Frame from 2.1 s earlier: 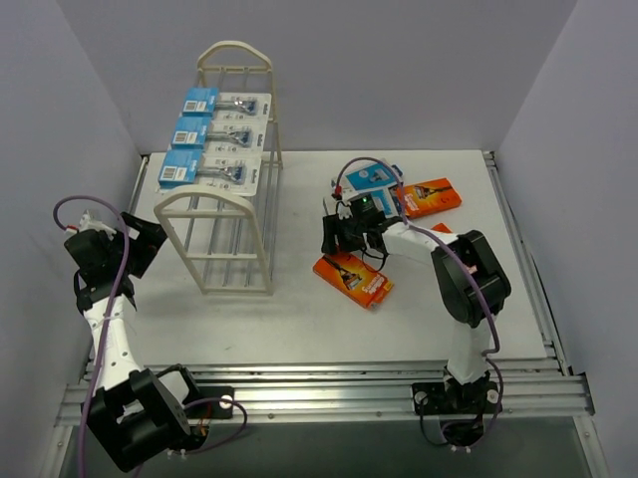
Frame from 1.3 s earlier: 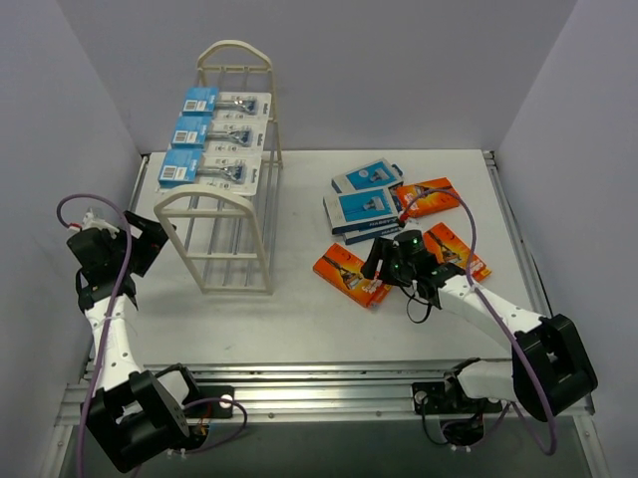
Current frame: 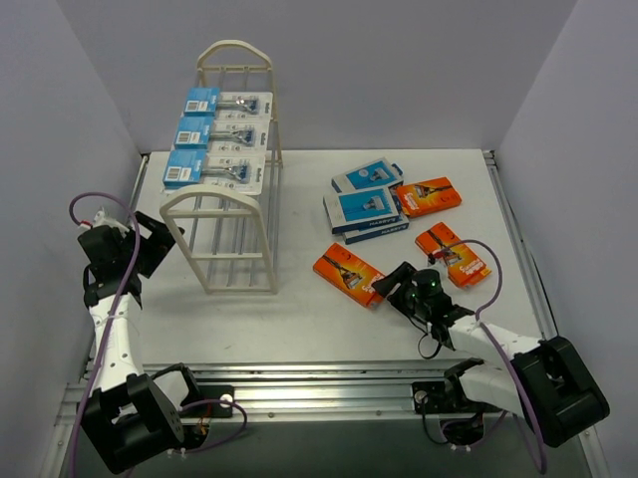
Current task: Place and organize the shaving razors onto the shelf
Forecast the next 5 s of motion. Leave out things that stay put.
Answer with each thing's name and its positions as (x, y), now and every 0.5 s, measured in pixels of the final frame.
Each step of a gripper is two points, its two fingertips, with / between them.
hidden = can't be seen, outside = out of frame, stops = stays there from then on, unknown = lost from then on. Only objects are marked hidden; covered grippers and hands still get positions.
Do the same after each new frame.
orange razor box: (353, 276) (352, 275) (348, 274) (344, 270) (339, 260) (336, 234) (332, 201) (322, 177) (304, 174) (299, 174) (314, 196)
robot's right gripper: (375, 285)/(386, 295) (372, 281)/(379, 288) (374, 285)/(376, 287) (371, 276)/(372, 277) (367, 262)/(368, 263) (367, 230)/(368, 230) (367, 198)/(368, 198) (356, 169)/(357, 170) (333, 164)/(334, 164) (326, 157)/(327, 158) (342, 149)/(342, 149)

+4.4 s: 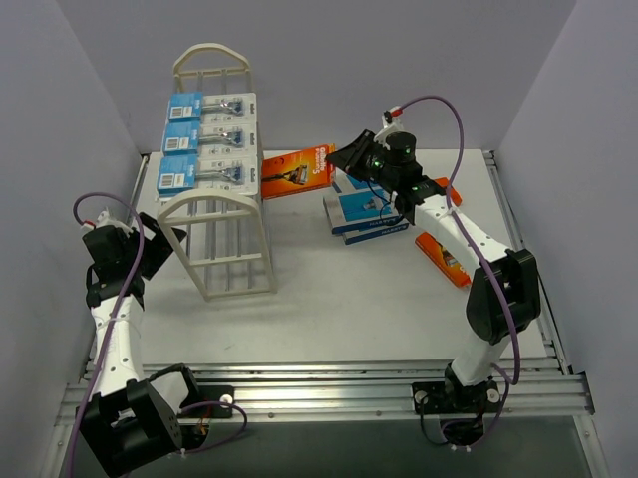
orange razor box: (297, 171) (316, 196) (299, 193) (296, 192) (296, 192) (296, 192) (300, 195) (307, 200) (308, 201) (313, 204) (314, 205)
cream wire shelf: (220, 183) (220, 183) (220, 183) (220, 183) (221, 184) (223, 185) (226, 186) (230, 188) (230, 188) (236, 189) (237, 189)
robot's left gripper: (165, 253)/(184, 231) (166, 253)/(185, 231) (165, 253)/(185, 231) (164, 254)/(185, 232) (167, 254)/(186, 231) (172, 251)/(189, 228) (173, 241)/(191, 218) (188, 238)/(206, 216) (196, 237)/(215, 216) (205, 232)/(225, 212) (199, 231)/(220, 212)
robot's right gripper: (326, 157)/(327, 158) (341, 151)/(341, 151) (344, 173)/(354, 177) (283, 220)/(296, 206) (258, 243)/(267, 223) (246, 255)/(253, 237) (238, 269)/(245, 250) (234, 273)/(241, 254) (231, 274)/(239, 255) (225, 278)/(233, 259) (225, 280)/(236, 256)

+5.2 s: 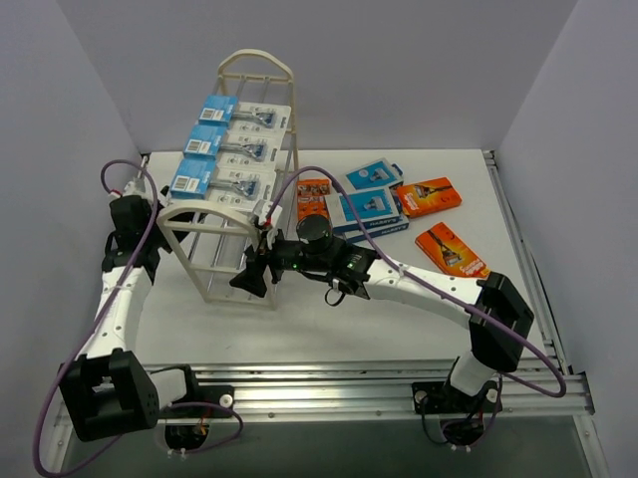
second orange razor box: (428, 197) (428, 197) (428, 197) (428, 197) (432, 198) (440, 200) (447, 201) stops
third orange razor box: (453, 255) (453, 255) (453, 255) (453, 255) (455, 256) (458, 259) (462, 261) stops
blue razor box: (362, 209) (362, 209) (362, 209) (362, 211) (366, 217) (374, 227) (382, 237) (386, 241) stops
second blue razor box: (373, 220) (373, 220) (373, 220) (373, 222) (375, 226) (380, 233) (384, 241) stops
robot's left gripper: (188, 229)/(207, 208) (168, 235)/(188, 213) (148, 242)/(173, 220) (149, 243)/(175, 223) (144, 245)/(170, 224) (139, 247)/(165, 225) stops
robot's right gripper: (230, 281)/(242, 256) (252, 274)/(267, 247) (318, 244)/(341, 228) (336, 178)/(363, 175) (326, 194)/(352, 188) (348, 209)/(374, 204) (350, 205)/(376, 202) (304, 196)/(332, 192) (303, 206)/(331, 203) (309, 215)/(329, 213) (313, 226)/(330, 224)

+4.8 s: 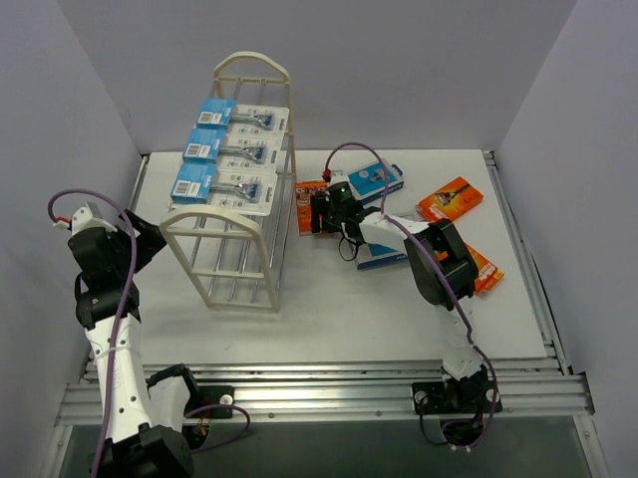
orange razor box: (314, 207) (316, 213) (318, 231) (319, 259) (312, 264) (312, 264) (312, 264) (312, 264) (312, 264) (310, 267) (308, 269)
blue razor box: (387, 242) (389, 245) (392, 254) (399, 271) stops
robot's right gripper: (312, 225)/(330, 223) (315, 230)/(332, 228) (319, 250)/(336, 246) (315, 284)/(335, 277) (314, 292)/(335, 284) (325, 243)/(346, 240) (319, 236)/(338, 233) (320, 240)/(335, 236) (320, 240)/(336, 234) (307, 243)/(320, 235) (309, 242)/(314, 239)

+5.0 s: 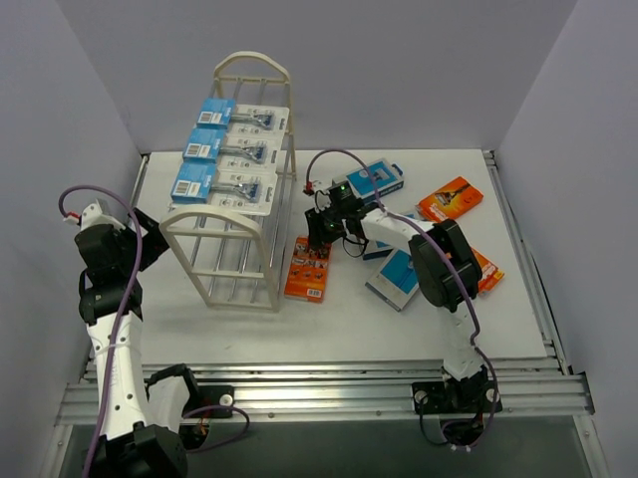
orange razor box: (308, 269) (308, 271) (308, 272) (308, 272) (308, 272) (313, 273) (328, 279) (342, 281) (346, 279) (359, 275) (376, 270)
blue razor box: (401, 272) (401, 272) (401, 272) (401, 272) (401, 272) (401, 272) (401, 272) (403, 271) (406, 271) (416, 272) (431, 271)
robot's right gripper: (310, 242)/(314, 239) (316, 239)/(316, 239) (310, 256)/(330, 248) (294, 266)/(321, 257) (289, 261)/(318, 254) (292, 264)/(320, 254) (308, 276)/(334, 262) (322, 283)/(350, 269) (324, 281)/(350, 271) (343, 272)/(366, 270) (366, 268)/(385, 272)

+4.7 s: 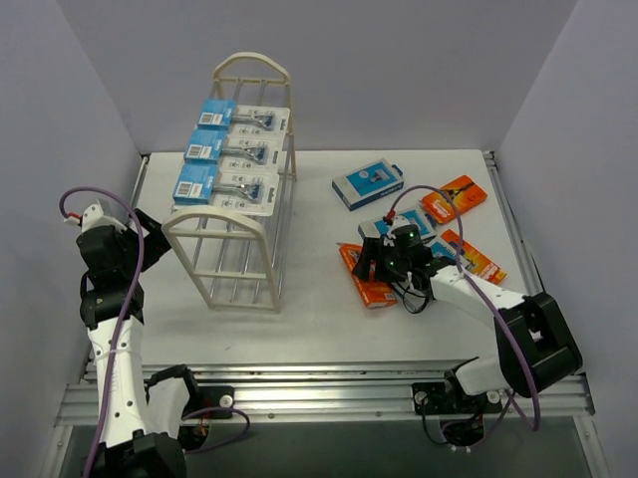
orange razor box: (368, 275) (383, 266) (386, 265) (379, 271) (372, 277) (365, 283) (365, 283) (365, 283) (366, 282) stops
blue razor box: (425, 272) (437, 271) stops
robot's right gripper: (355, 271)/(375, 272) (382, 258)/(399, 264) (394, 253)/(409, 260) (398, 252)/(415, 260) (399, 245)/(419, 253) (377, 238)/(402, 241) (346, 275)/(377, 268) (343, 287)/(374, 276) (347, 285)/(376, 274) (350, 271)/(371, 266) (361, 267)/(389, 264)

